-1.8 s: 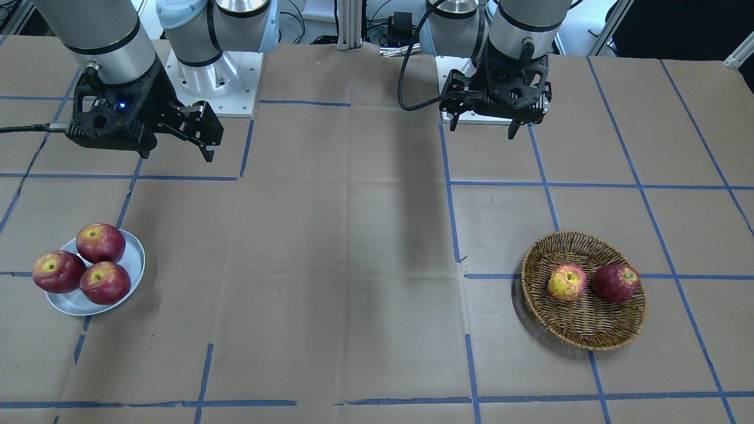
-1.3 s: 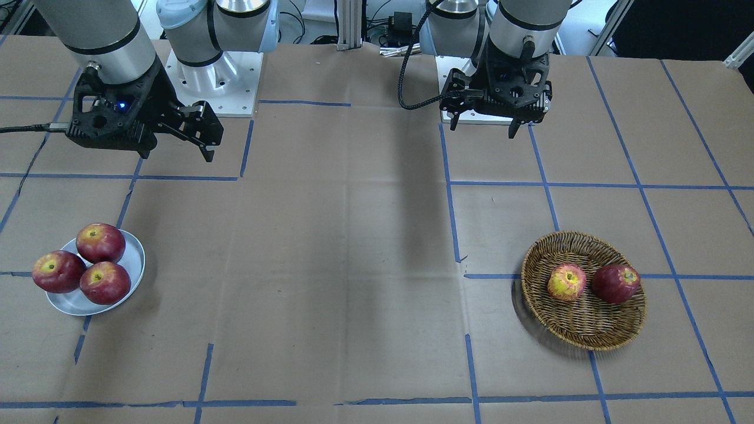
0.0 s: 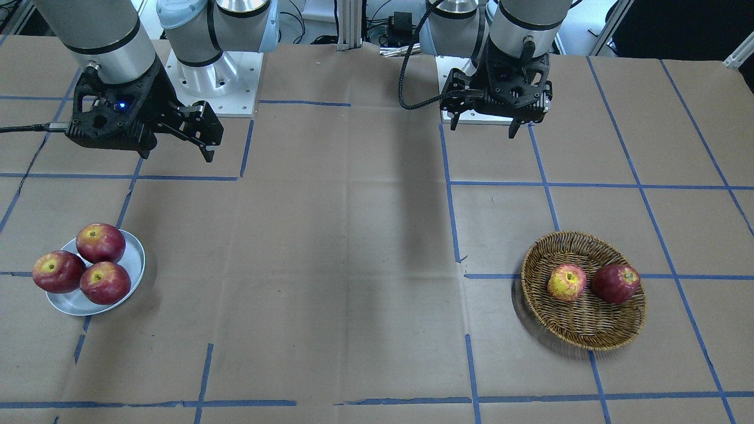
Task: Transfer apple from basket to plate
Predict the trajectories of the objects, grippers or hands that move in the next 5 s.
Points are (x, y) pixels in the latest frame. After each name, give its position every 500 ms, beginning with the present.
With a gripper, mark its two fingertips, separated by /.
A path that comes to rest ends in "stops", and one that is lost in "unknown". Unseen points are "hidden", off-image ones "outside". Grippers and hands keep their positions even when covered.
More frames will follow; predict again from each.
yellow-red apple: (567, 281) (567, 281) (567, 281) (567, 281) (567, 281) (567, 281) (566, 283) (565, 286) (518, 280) (451, 272) hidden
robot's left gripper: (508, 134)/(456, 127) (527, 138)/(474, 131) (574, 182)/(523, 170) (592, 224)/(546, 209) (597, 259)/(554, 241) (588, 270)/(547, 252) (583, 283)/(543, 266) (573, 291)/(543, 278) (560, 293)/(535, 283) (473, 278)/(446, 275) (391, 268)/(366, 269)

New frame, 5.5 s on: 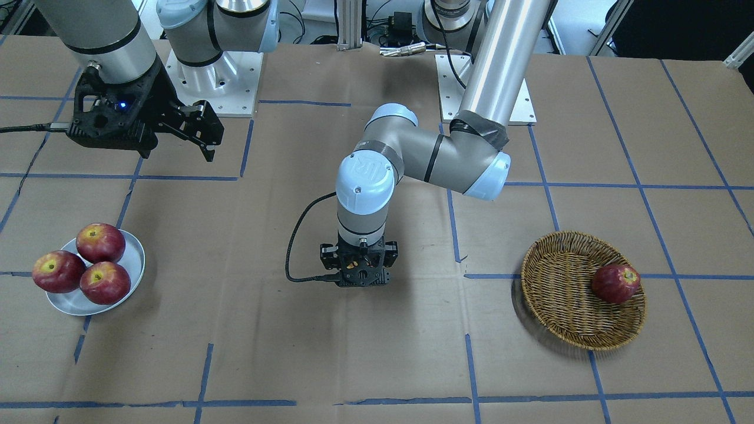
robot's left gripper: (366, 272)/(341, 273) (360, 274)/(335, 274) (367, 272)/(327, 272) (386, 259)/(340, 256) (469, 212)/(417, 204) (541, 149)/(486, 141) (546, 136)/(489, 128) stops
robot's right gripper: (209, 156)/(150, 153) (208, 156)/(150, 153) (209, 156)/(150, 153) (210, 157)/(152, 154) (212, 159)/(154, 156) (266, 178)/(208, 174) (349, 218)/(294, 212) (361, 252)/(313, 248) (363, 273)/(320, 270) (361, 273)/(320, 270) (351, 281)/(326, 279)

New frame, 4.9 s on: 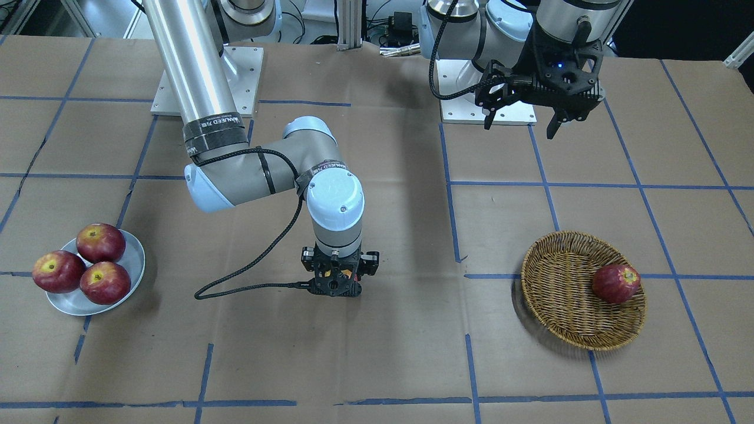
yellow-red apple: (344, 272) (276, 262) (193, 256) (99, 252) (41, 251) (49, 253) (57, 256) (65, 257) (70, 253) stops
robot's right gripper: (352, 280)/(326, 278) (318, 265)/(290, 262) (174, 252)/(141, 253) (70, 244)/(38, 247) (71, 248)/(41, 251) (81, 250)/(52, 253) (83, 257)/(54, 260) (89, 256)/(51, 260) (90, 248)/(37, 255) (105, 211)/(47, 219) (194, 173)/(135, 177)

